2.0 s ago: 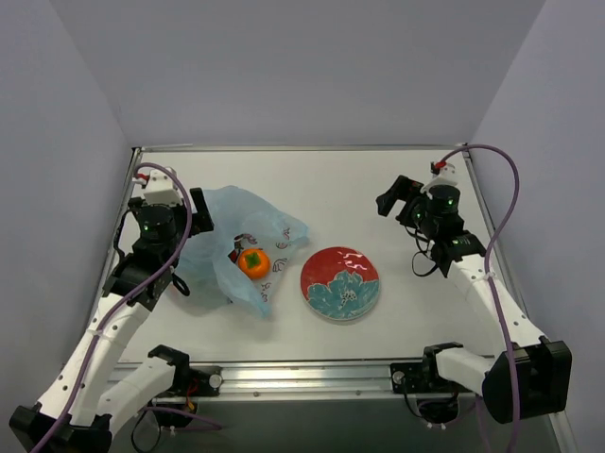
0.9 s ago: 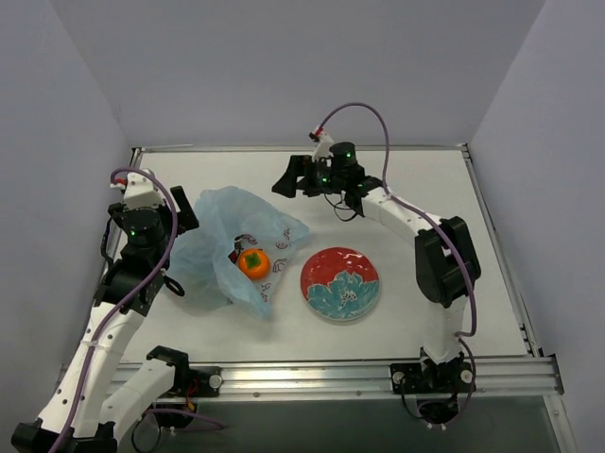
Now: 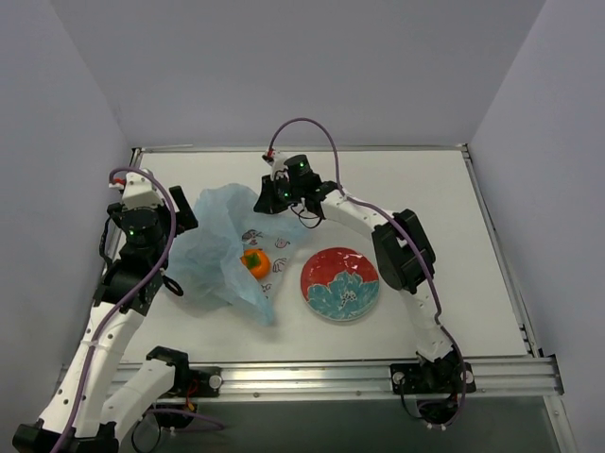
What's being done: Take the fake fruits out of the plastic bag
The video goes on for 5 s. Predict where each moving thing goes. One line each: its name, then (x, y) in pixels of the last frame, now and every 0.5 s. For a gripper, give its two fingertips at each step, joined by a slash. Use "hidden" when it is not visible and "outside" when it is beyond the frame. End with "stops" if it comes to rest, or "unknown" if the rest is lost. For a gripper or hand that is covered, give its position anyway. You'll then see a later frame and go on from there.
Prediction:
light blue plastic bag: (235, 249) (239, 244) (272, 225) (274, 225) stops
orange fake persimmon: (254, 263) (259, 259) hidden hidden (289, 243) (289, 243) (289, 243) hidden hidden hidden (285, 246)
robot's left gripper: (148, 210)/(184, 199) (148, 209)/(184, 199) (150, 209)/(186, 200) (159, 208)/(194, 201) (188, 201)/(222, 202) (213, 205)/(244, 212) (259, 209)/(286, 223) (287, 217)/(314, 237) (283, 230)/(309, 249) (287, 247)/(288, 247) (274, 248)/(274, 248)
robot's right gripper: (254, 208)/(254, 208) (265, 182)/(265, 182) (311, 168)/(311, 168) (315, 173)/(336, 174) (338, 170)/(367, 172) (368, 205)/(399, 207) (368, 226)/(399, 228) (368, 230)/(398, 232) (367, 231)/(398, 233) (356, 237)/(386, 235) (321, 258)/(347, 248)

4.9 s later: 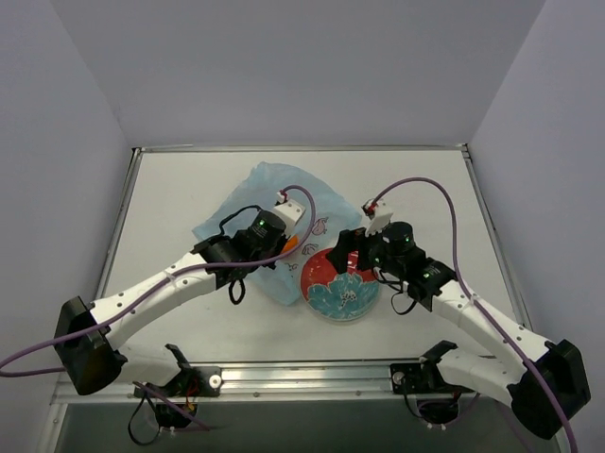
orange fake persimmon: (285, 245) (284, 246) (283, 247) (283, 247) (282, 247) (285, 246) (310, 260) (330, 272) stops
robot's left gripper: (277, 246)/(277, 246) (269, 250)/(269, 250) (267, 248)/(267, 248) (266, 247)/(266, 247) (267, 247)/(267, 247) (264, 246)/(264, 246) (256, 246)/(256, 246) (246, 242)/(246, 242) (247, 243)/(247, 243) (248, 245)/(248, 245) (250, 250)/(250, 250)
robot's right gripper: (327, 255)/(354, 247) (296, 258)/(322, 246) (276, 254)/(301, 242) (272, 252)/(297, 240) (268, 251)/(293, 238) (270, 251)/(290, 240) (285, 254)/(309, 242) (318, 269)/(344, 263) (320, 279)/(348, 272) (314, 271)/(346, 264) (290, 243)/(312, 237)

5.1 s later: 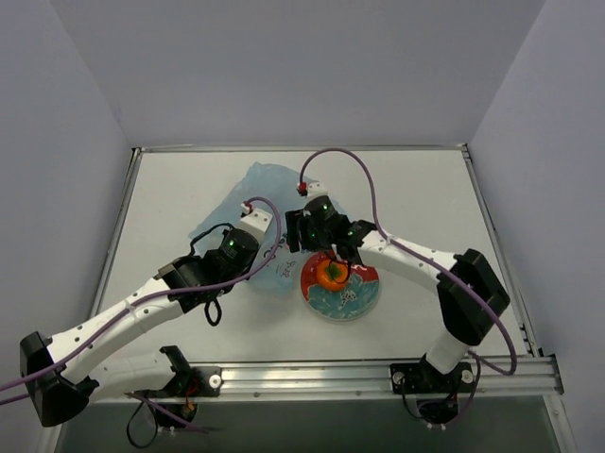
bunch of red fake berries with leaves: hidden hidden hidden hidden hidden (272, 235) (290, 241) (318, 241) (351, 246) (369, 253) (365, 261)
robot's left gripper: (248, 252)/(248, 252) (253, 259)/(253, 259) (258, 258)/(258, 258) (261, 261)/(261, 261) (260, 260)/(260, 260) (246, 251)/(246, 251) (242, 248)/(242, 248) stops
robot's right gripper: (289, 241)/(307, 236) (278, 235)/(290, 232) (274, 231)/(285, 228) (269, 228)/(275, 226) (270, 228)/(270, 228) (272, 236)/(272, 236) (299, 250)/(299, 250) (323, 253)/(323, 253) (361, 259)/(361, 259) (371, 270)/(371, 270) (369, 275)/(369, 275)

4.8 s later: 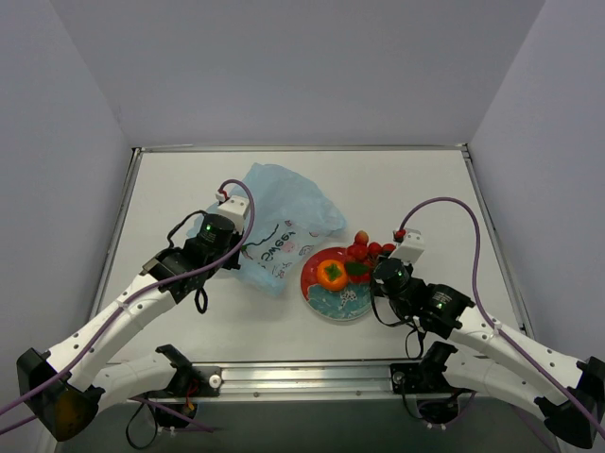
light blue plastic bag: (268, 226) (268, 226) (268, 228) (268, 228) (270, 228) (270, 228) (266, 229) (261, 229) (253, 231) (250, 233) (249, 237)
orange fake persimmon: (332, 275) (326, 276) (318, 278) stops
bunch of red fake berries with leaves: (369, 257) (360, 268) (350, 277) (349, 282) (350, 286) stops
robot's right gripper: (371, 273)/(371, 273) (364, 282)/(365, 282) (355, 289)/(363, 289) (353, 284)/(368, 286) (330, 262)/(347, 262) (265, 259)/(282, 254) (236, 255)/(257, 248) (222, 250)/(244, 243) (212, 256)/(235, 248) (213, 259)/(228, 254) (224, 254)/(239, 248)

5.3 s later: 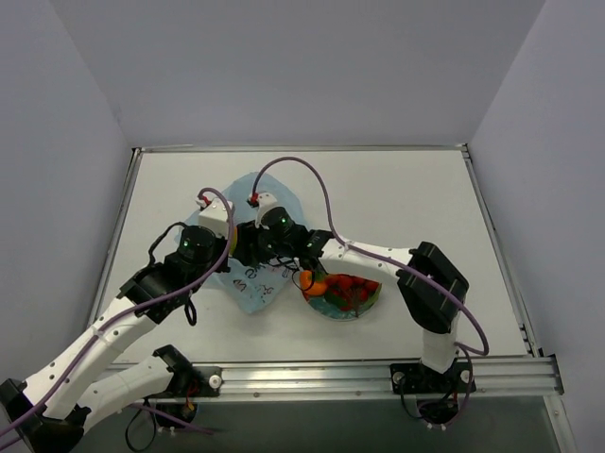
light blue plastic bag: (248, 240) (244, 240) (239, 237) (239, 231) (246, 230) (253, 231) (254, 231) stops
bunch of red fake berries with leaves: (350, 287) (350, 287) (350, 287) (352, 284) (355, 280) (356, 279) (356, 277) stops
orange and green fake mango: (241, 244) (265, 259) (295, 269) (311, 288) (317, 300) (320, 304) (323, 306) (326, 305) stops
robot's left gripper: (230, 243)/(230, 243) (230, 243)/(230, 243) (232, 240)/(232, 240) (234, 225)/(234, 225) stops
robot's right gripper: (235, 254)/(250, 248) (263, 268)/(278, 261) (297, 284)/(313, 275) (314, 304)/(330, 294) (317, 315)/(333, 306) (320, 318)/(337, 309) (321, 322)/(338, 313) (320, 320)/(337, 310) (321, 318)/(338, 308) (321, 312)/(337, 303) (319, 313)/(340, 302)

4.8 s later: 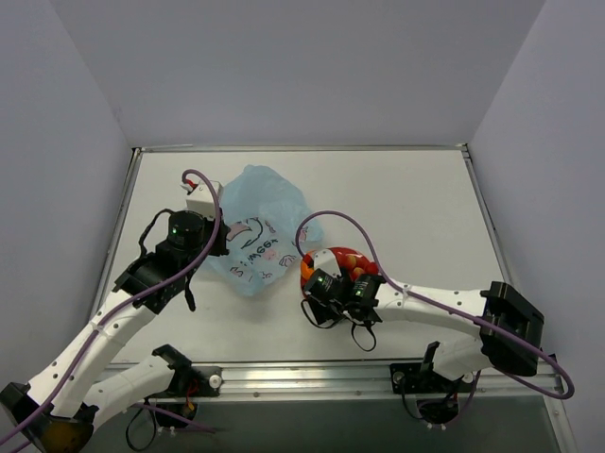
light blue plastic bag: (258, 231) (258, 231) (258, 231) (258, 234) (257, 240) (254, 242) (250, 242) (253, 243) (254, 243) (257, 241) (265, 234)
robot's left gripper: (229, 225)/(229, 225) (229, 226)/(229, 226) (229, 226)/(229, 226) (226, 233)/(226, 233) (206, 242)/(224, 244) (177, 230)/(207, 223) (190, 238)/(206, 213) (202, 247)/(216, 223) (207, 237)/(211, 232) (211, 230)/(211, 230) (225, 212)/(225, 212)
robot's right gripper: (321, 311)/(338, 302) (317, 315)/(341, 303) (317, 315)/(341, 303) (291, 284)/(314, 273) (257, 263)/(276, 253) (236, 271)/(253, 257) (242, 281)/(258, 267) (240, 283)/(256, 269) (238, 283)/(254, 269) (239, 283)/(255, 269) (241, 276)/(260, 263)

